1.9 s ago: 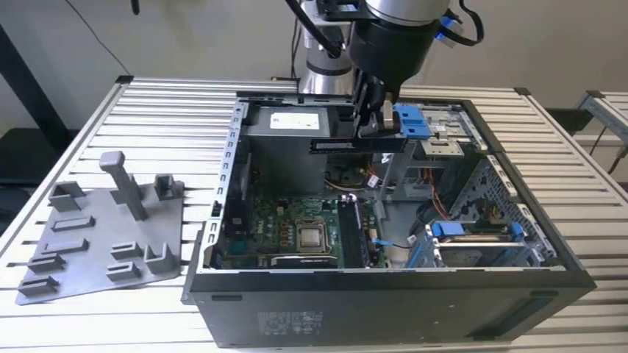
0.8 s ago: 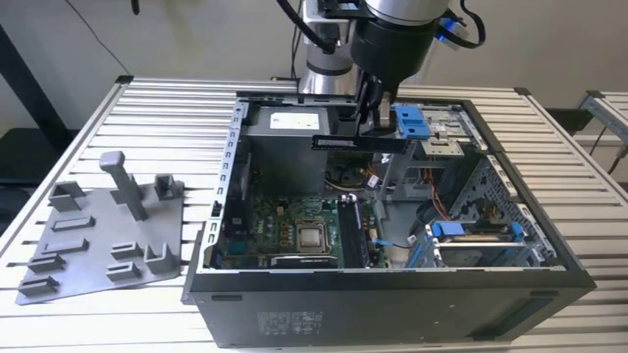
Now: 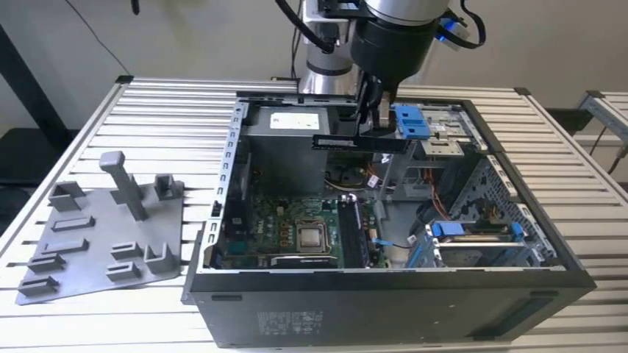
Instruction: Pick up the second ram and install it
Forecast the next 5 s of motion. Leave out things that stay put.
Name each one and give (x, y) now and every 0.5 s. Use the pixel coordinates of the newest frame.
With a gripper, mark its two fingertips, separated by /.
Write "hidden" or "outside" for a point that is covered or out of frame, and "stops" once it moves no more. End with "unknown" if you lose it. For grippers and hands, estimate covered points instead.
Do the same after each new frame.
black RAM stick: (360, 144) (361, 144) (362, 145) (363, 145) (365, 145) (366, 145) (366, 146) (368, 147) (370, 148) stops
gripper: (361, 139)/(362, 141) (362, 139)/(362, 141) (362, 139)/(362, 141) (364, 139)/(364, 141) (365, 140)/(365, 142) (367, 141)/(366, 143) (368, 142)/(368, 144) (370, 143)/(369, 144) stops

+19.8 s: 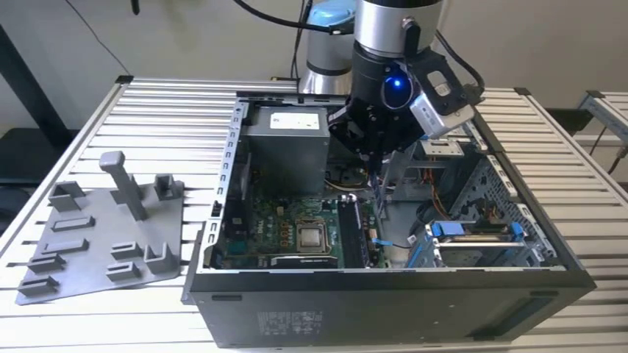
black RAM stick: (375, 177) (374, 179) (374, 180) (374, 182) (373, 184) (372, 187) (370, 190) (369, 193) (367, 197) (365, 200) (363, 204)
gripper: (376, 169)/(373, 169) (376, 170)/(373, 170) (375, 171)/(373, 171) (375, 171)/(372, 172) (375, 173)/(372, 173) (374, 176)/(371, 176) (371, 177)/(368, 178) (369, 181)/(366, 181) (368, 184)/(366, 184) (367, 188)/(365, 188) (364, 192)/(362, 192)

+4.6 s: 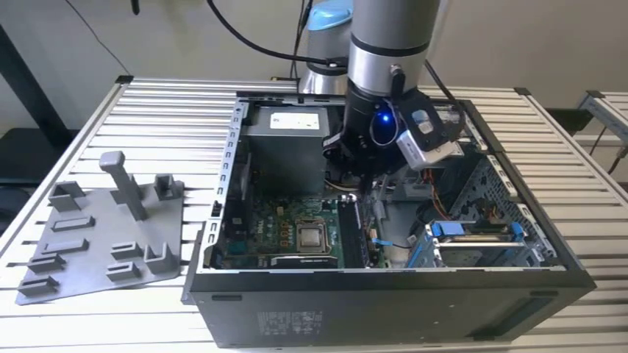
black RAM stick: (365, 201) (362, 205) (360, 207) (360, 209) (359, 213) (358, 216) (357, 218) (356, 220) (356, 222) (354, 225) (353, 227)
gripper: (367, 189)/(365, 189) (364, 193)/(361, 193) (363, 196)/(360, 196) (362, 198)/(360, 199) (361, 202)/(359, 202) (360, 205)/(358, 206) (360, 208)/(357, 208) (359, 209)/(357, 209) (358, 211)/(356, 211) (358, 214)/(355, 215) (355, 217)/(353, 217)

